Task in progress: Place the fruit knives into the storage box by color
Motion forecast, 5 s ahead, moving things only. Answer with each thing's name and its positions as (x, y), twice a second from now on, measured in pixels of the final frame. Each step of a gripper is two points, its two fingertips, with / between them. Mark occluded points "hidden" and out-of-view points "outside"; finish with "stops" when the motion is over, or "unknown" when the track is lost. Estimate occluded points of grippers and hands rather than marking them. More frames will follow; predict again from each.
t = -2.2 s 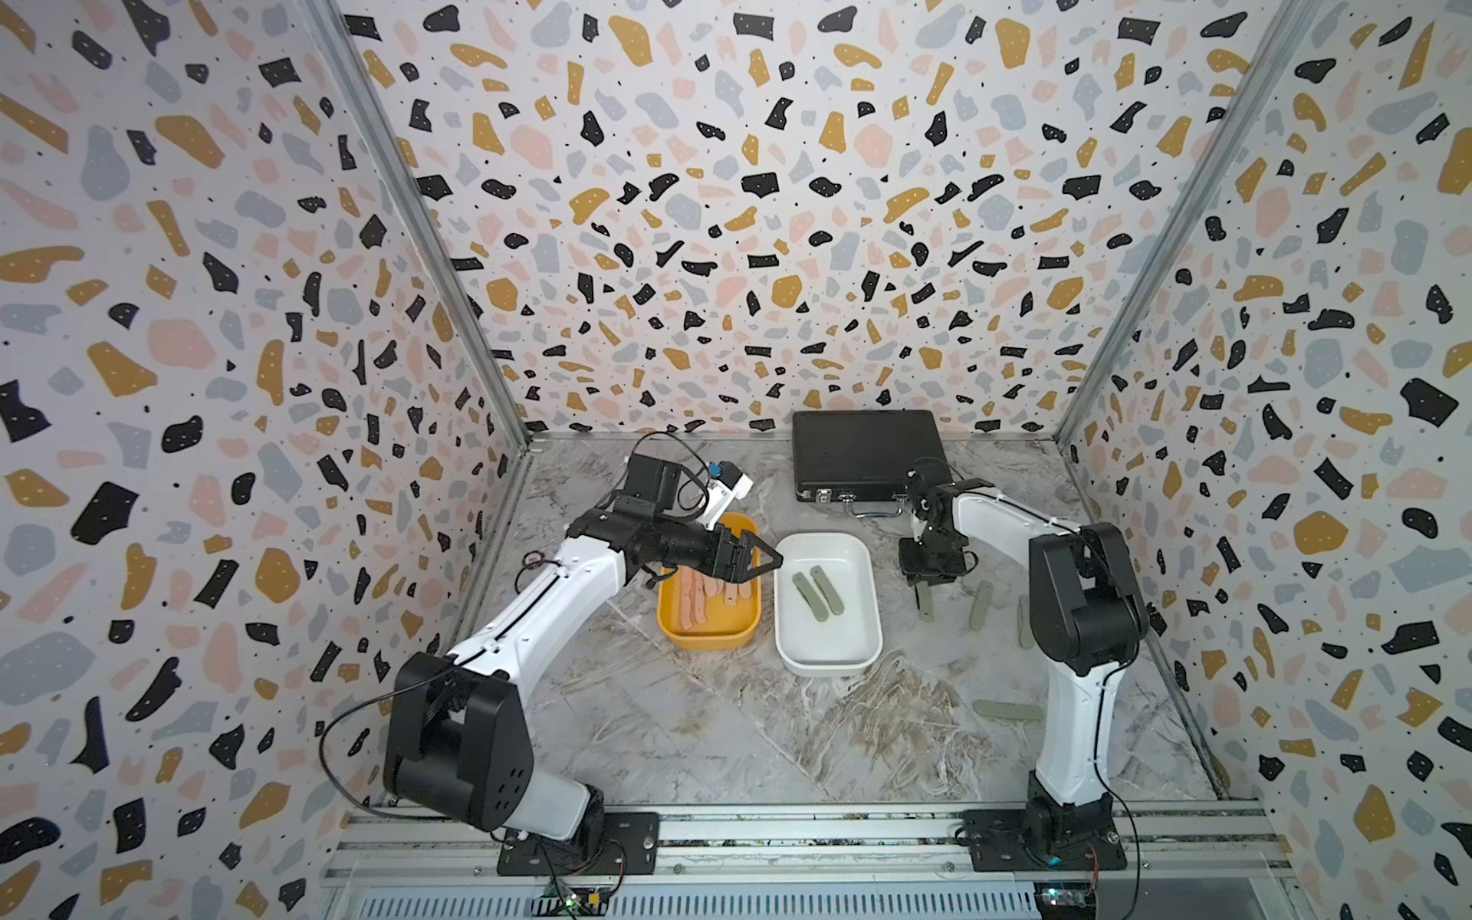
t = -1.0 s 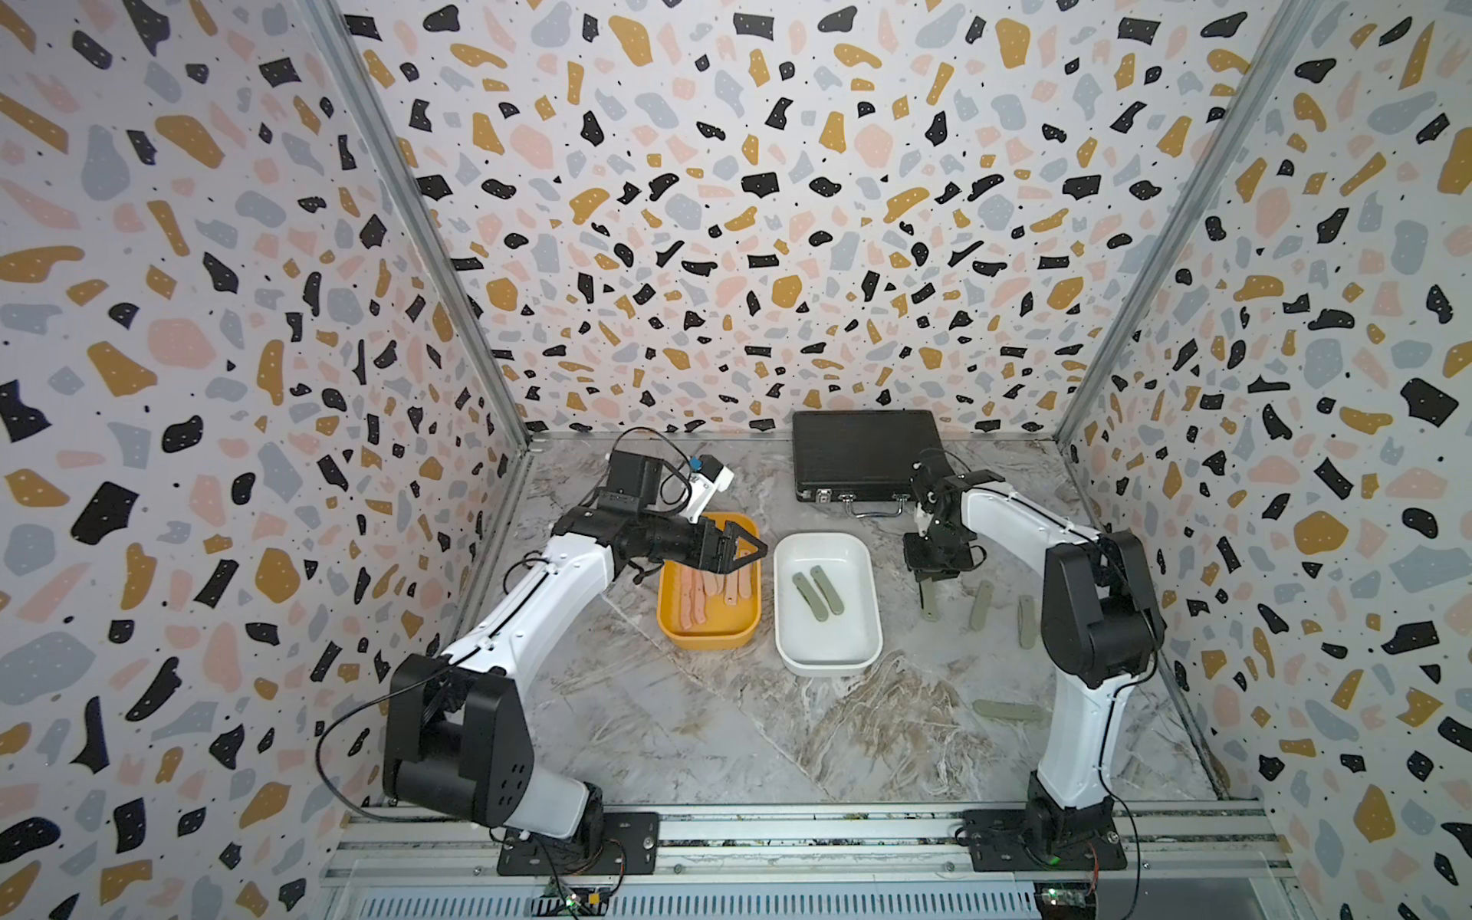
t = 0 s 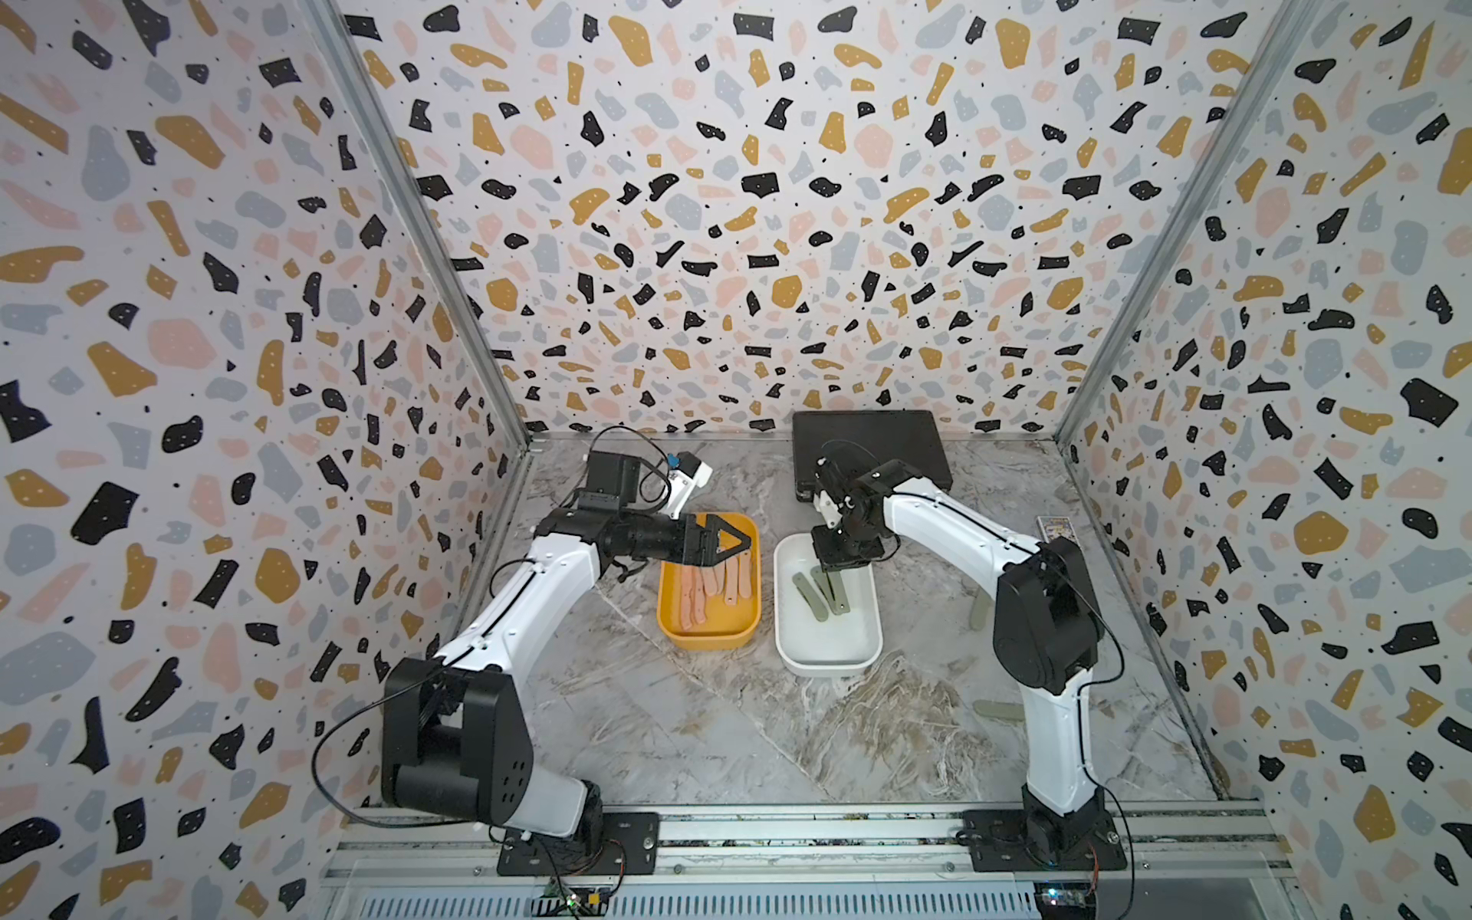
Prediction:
green folding fruit knife: (980, 605) (980, 605) hidden hidden (980, 605) (980, 605) (978, 605) (972, 605) (967, 605) (954, 603) (939, 601)
left gripper: (750, 540)/(750, 545) (750, 540)/(750, 545) (750, 540)/(750, 545) (750, 540)/(750, 545) (764, 546)/(764, 552) (788, 560)/(788, 567) stops
right gripper: (828, 570)/(842, 568) (830, 578)/(845, 576) (829, 583)/(847, 580) (829, 581)/(854, 576) (874, 577)/(898, 575) (937, 602)/(965, 604) (954, 606)/(982, 611) (952, 605)/(977, 609) (950, 603)/(972, 608) (939, 603)/(959, 606) (925, 603)/(944, 605)

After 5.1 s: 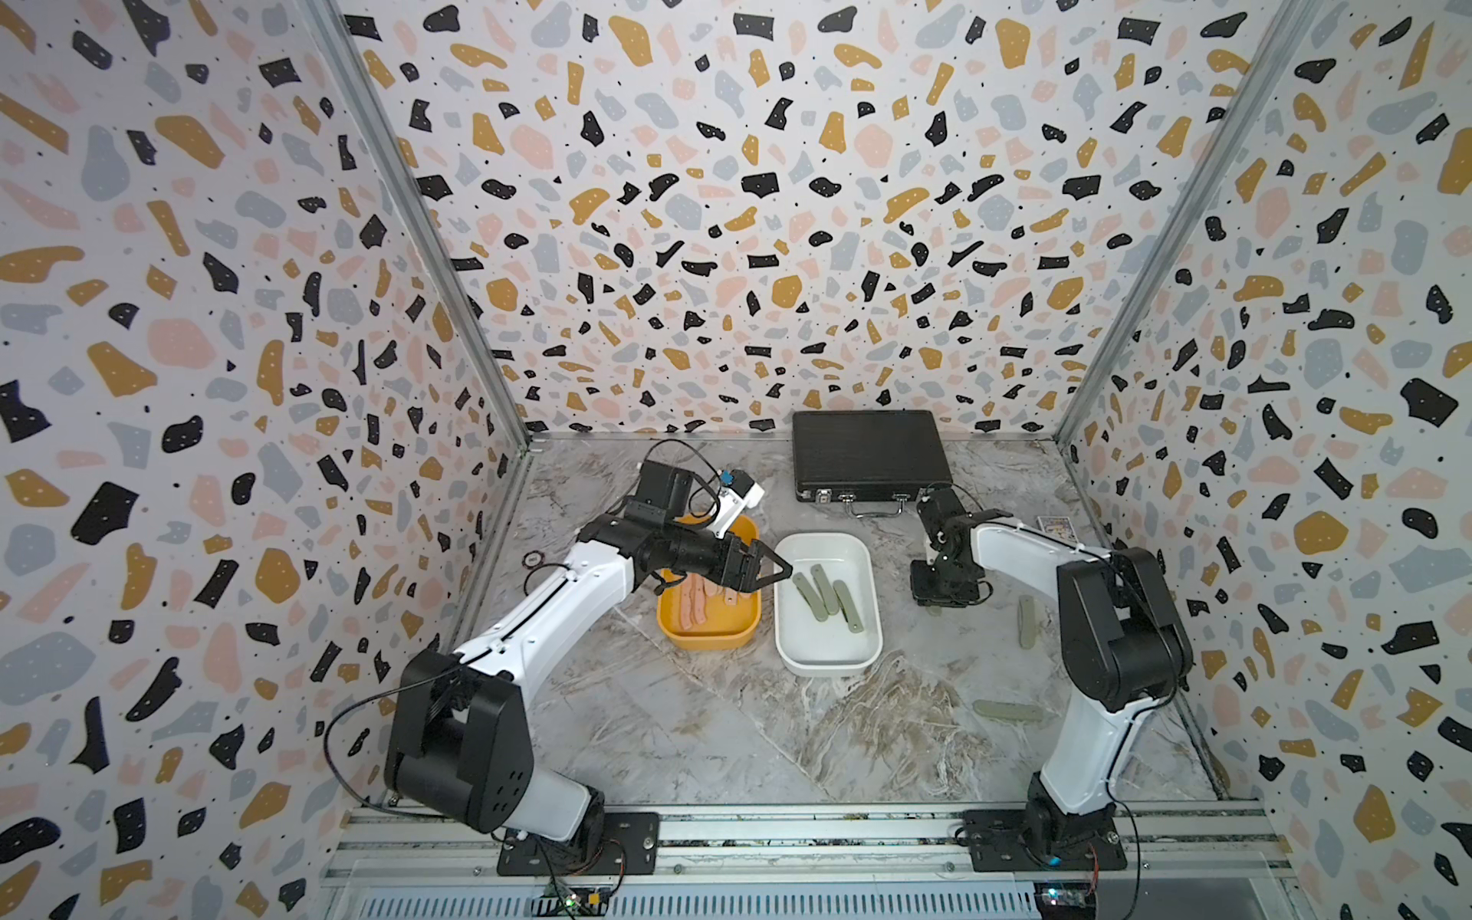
green folding fruit knife: (936, 600) (936, 600) (935, 603) (915, 582) (858, 583) (813, 591) (799, 598) stops
left gripper: (794, 566)/(794, 573) (794, 566)/(794, 573) (793, 566)/(793, 573) (774, 557)/(774, 564) (765, 552)/(765, 558) (761, 550)/(761, 557) (761, 550)/(761, 557) (761, 550)/(761, 557) (782, 563)/(782, 570) (807, 583)/(807, 590) (814, 591)/(814, 598)
right gripper: (922, 603)/(941, 605) (923, 605)/(941, 608) (924, 610)/(942, 612) (903, 591)/(921, 592) (850, 589)/(867, 588) (807, 597)/(823, 594) (792, 605)/(811, 603) (800, 598)/(826, 596) (860, 606)/(887, 606) (930, 634)/(958, 638) (962, 665)/(995, 676)

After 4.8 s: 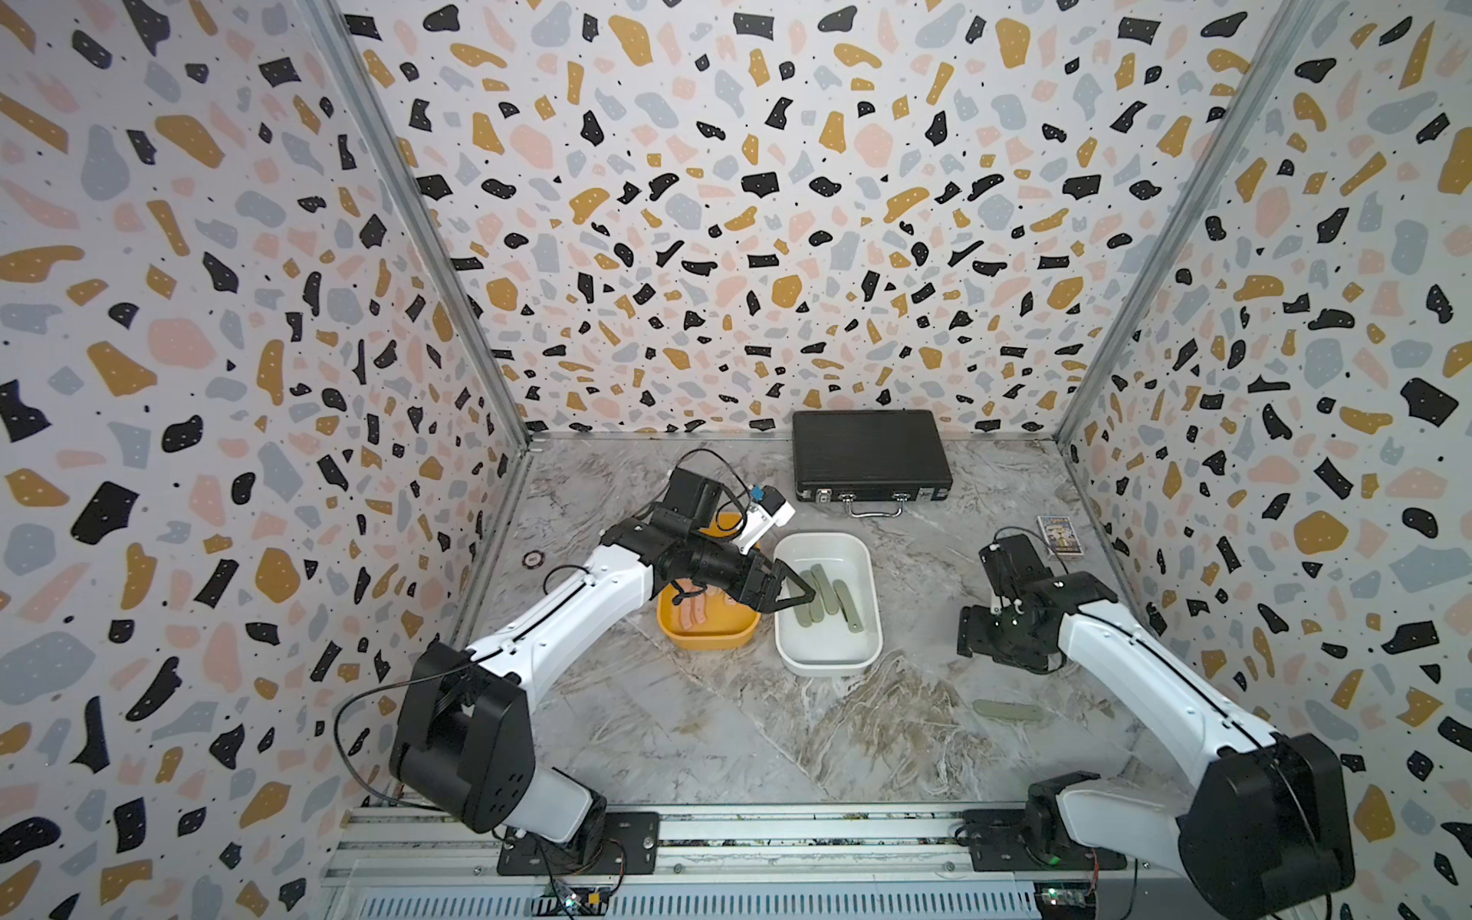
green folding fruit knife: (1007, 711) (1007, 711) (1007, 711) (1007, 711) (1002, 701) (988, 677) (966, 647) (938, 614) stops
left gripper: (814, 591)/(814, 598) (814, 591)/(814, 598) (814, 591)/(814, 598) (814, 591)/(814, 598) (813, 591)/(813, 597) (809, 589)/(809, 596) (791, 572)/(791, 578) (764, 545)/(764, 550) stops
right gripper: (961, 653)/(991, 660) (964, 683)/(1001, 699) (961, 692)/(1003, 712) (963, 687)/(1003, 710) (965, 680)/(999, 700) (964, 668)/(990, 678) (950, 645)/(971, 650) (927, 616)/(945, 619) stops

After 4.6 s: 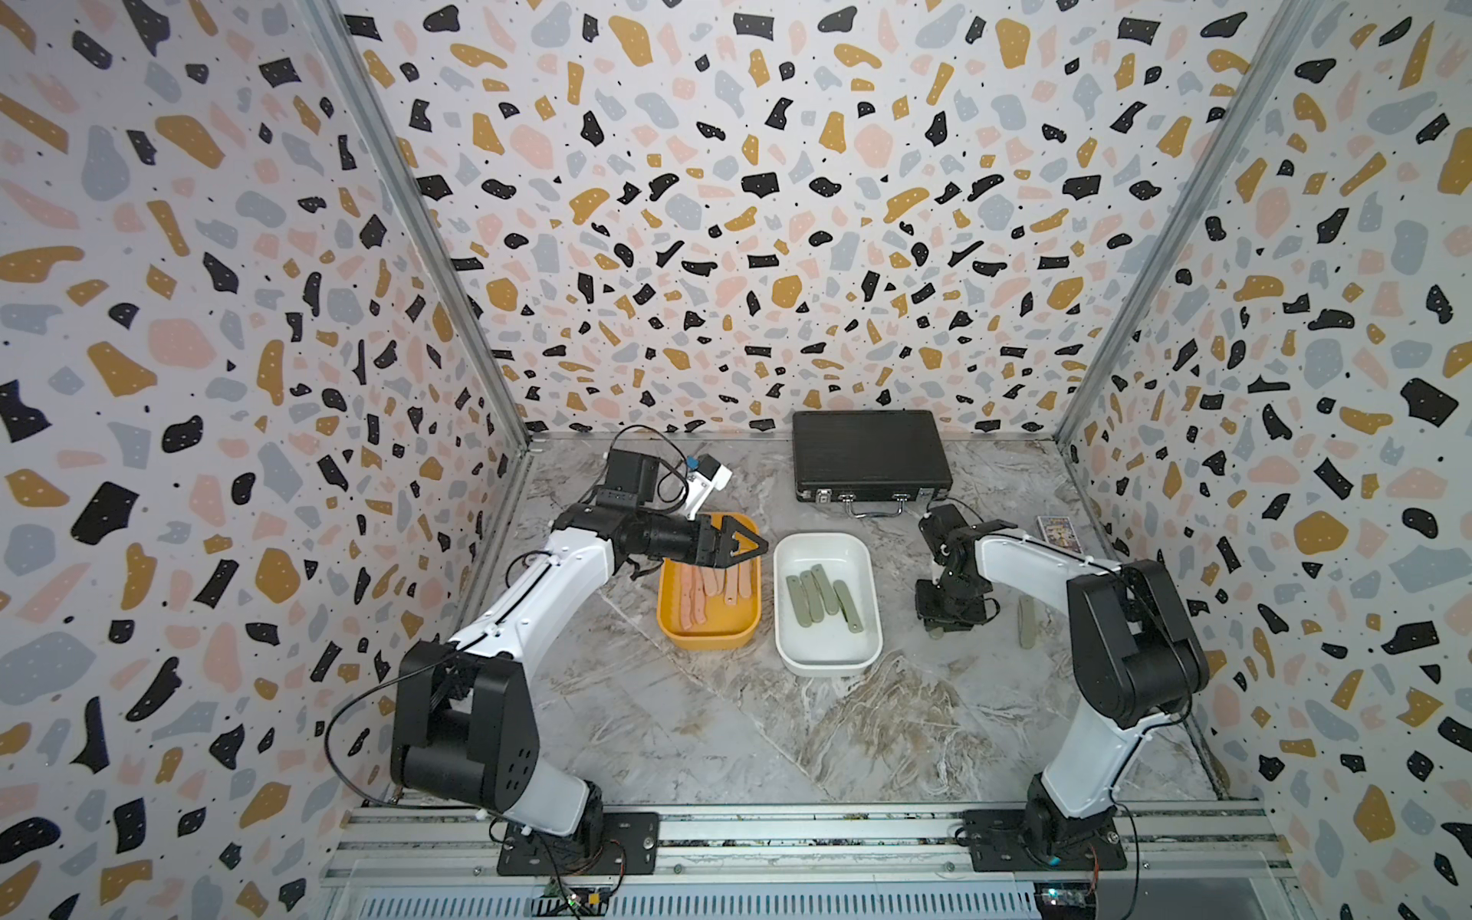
green folding fruit knife: (936, 621) (936, 621) (929, 607) (879, 578) (847, 574) (832, 579) (817, 584) stops
left gripper: (768, 545)/(768, 552) (771, 545)/(771, 552) (773, 545)/(773, 552) (764, 542)/(764, 549) (759, 541)/(759, 548) (759, 542)/(759, 549) (759, 543)/(759, 550) (775, 554)/(775, 561) (802, 574)/(802, 581) stops
right gripper: (927, 628)/(945, 628) (927, 628)/(945, 628) (920, 614)/(938, 614) (867, 585)/(885, 585) (836, 579)/(855, 579) (821, 583)/(843, 582) (807, 586)/(830, 584) (866, 565)/(890, 565) (949, 570)/(976, 575) (992, 595)/(1023, 605) (997, 608)/(1029, 619)

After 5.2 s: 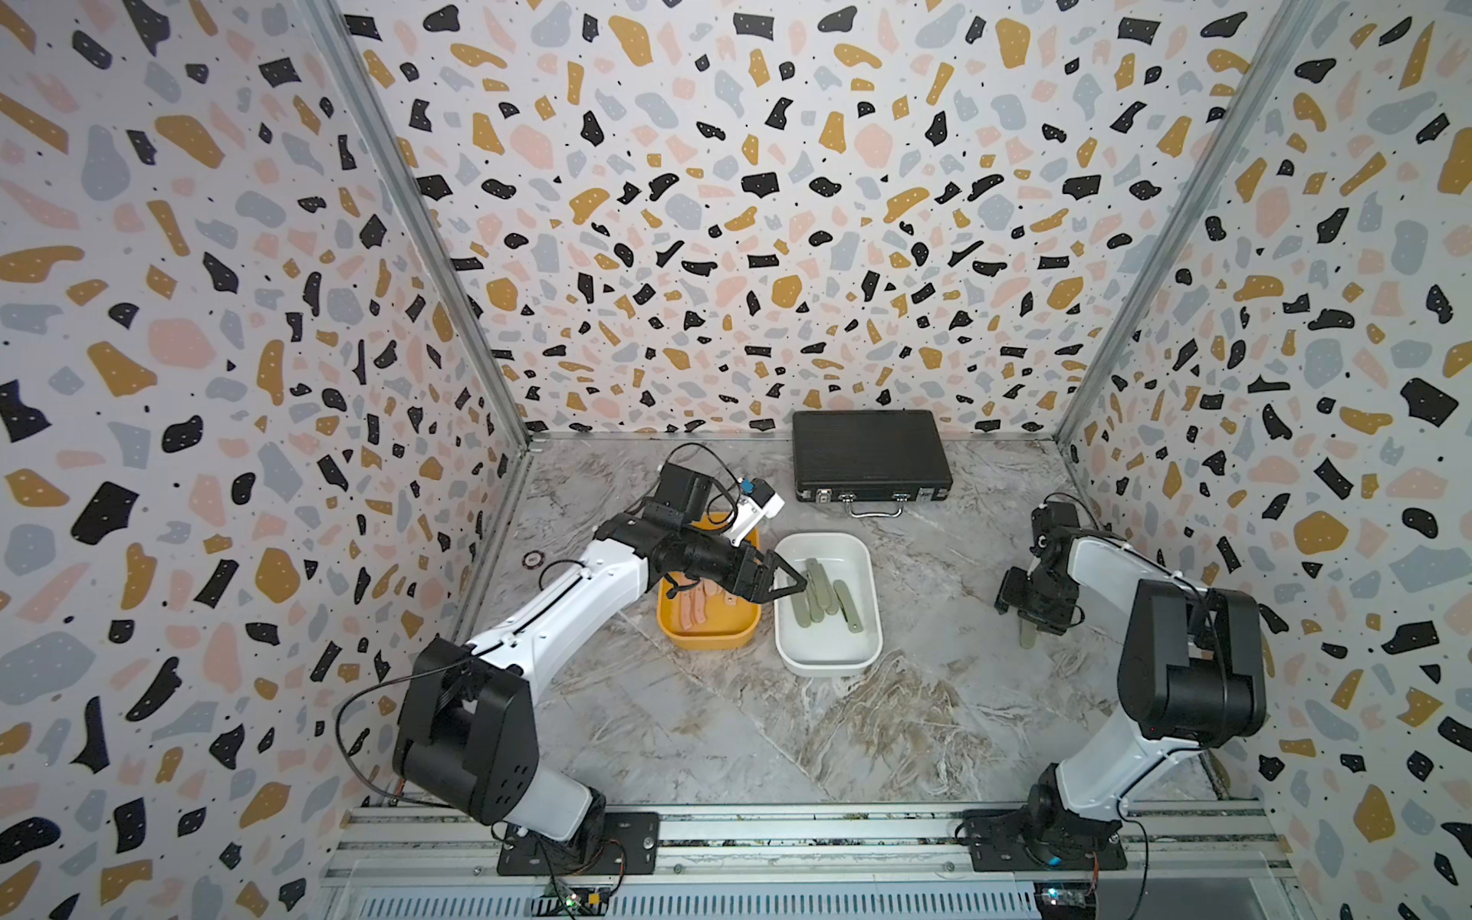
green folding fruit knife: (1026, 621) (1021, 619) (996, 611) (964, 608) (929, 607) (927, 609) (925, 612) (925, 614) (929, 623) (913, 593) (871, 587)
left gripper: (807, 580)/(807, 586) (807, 580)/(807, 586) (798, 572)/(798, 579) (787, 560)/(787, 567) (775, 547)/(775, 554) (774, 546)/(774, 553) (773, 545)/(773, 552) (773, 545)/(773, 552) (773, 545)/(773, 552) (766, 547)/(766, 554) (740, 535)/(740, 542)
right gripper: (998, 609)/(1030, 621) (1005, 614)/(1028, 623) (984, 612)/(1003, 618) (952, 612)/(971, 615) (918, 612)/(936, 614) (915, 616)/(934, 618) (913, 621)/(931, 621) (913, 623)/(931, 623) (920, 632)/(938, 632) (904, 600)/(922, 600) (862, 595)/(879, 594)

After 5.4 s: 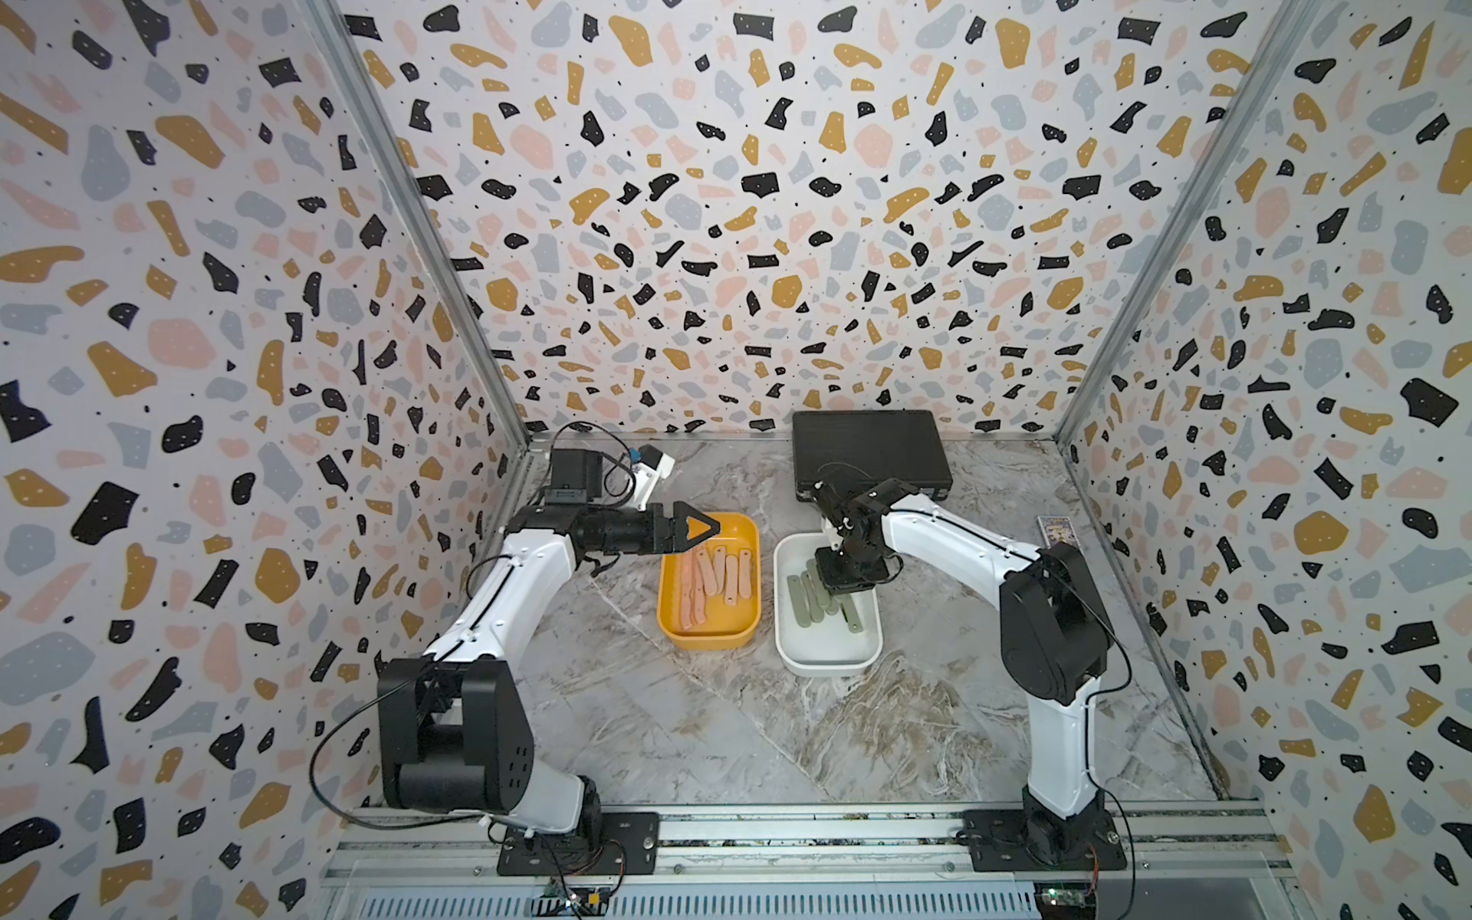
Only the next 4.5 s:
green folding fruit knife: (846, 605) (846, 605) (853, 605) (853, 605) (853, 605) (853, 605) (858, 605) (876, 603) (899, 599) (905, 598)
green folding fruit knife: (798, 598) (798, 598) (798, 598) (798, 598) (798, 598) (798, 598) (802, 599) (822, 599) (846, 596) (852, 593)
green folding fruit knife: (817, 584) (817, 584) (817, 584) (817, 584) (817, 584) (817, 584) (820, 585) (837, 584) (861, 581) (868, 580)
green folding fruit knife: (837, 582) (835, 584) (835, 584) (835, 584) (835, 584) (835, 584) (838, 584) (856, 582) (879, 578) (887, 577)
orange storage box: (708, 580) (708, 580) (708, 580) (708, 580) (708, 580) (708, 580) (714, 581) (735, 585) (767, 593) (784, 597)
white storage box: (826, 603) (826, 603) (826, 603) (826, 603) (826, 603) (826, 603) (831, 603) (853, 600) (878, 597) (886, 596)
left gripper: (720, 524)/(720, 531) (722, 524)/(722, 531) (720, 524)/(720, 531) (683, 524)/(681, 534) (662, 547)/(660, 561) (675, 554)/(669, 568) (680, 560)/(674, 569) (698, 564)/(691, 574) (728, 573)/(721, 582) (747, 579)/(741, 588)
right gripper: (828, 591)/(844, 589) (826, 596)/(844, 593) (821, 593)/(849, 591) (830, 568)/(856, 566) (860, 586)/(883, 582) (862, 599)/(883, 595) (869, 600)/(885, 598) (888, 600)/(904, 598) (910, 600)/(926, 599) (915, 596)/(936, 596)

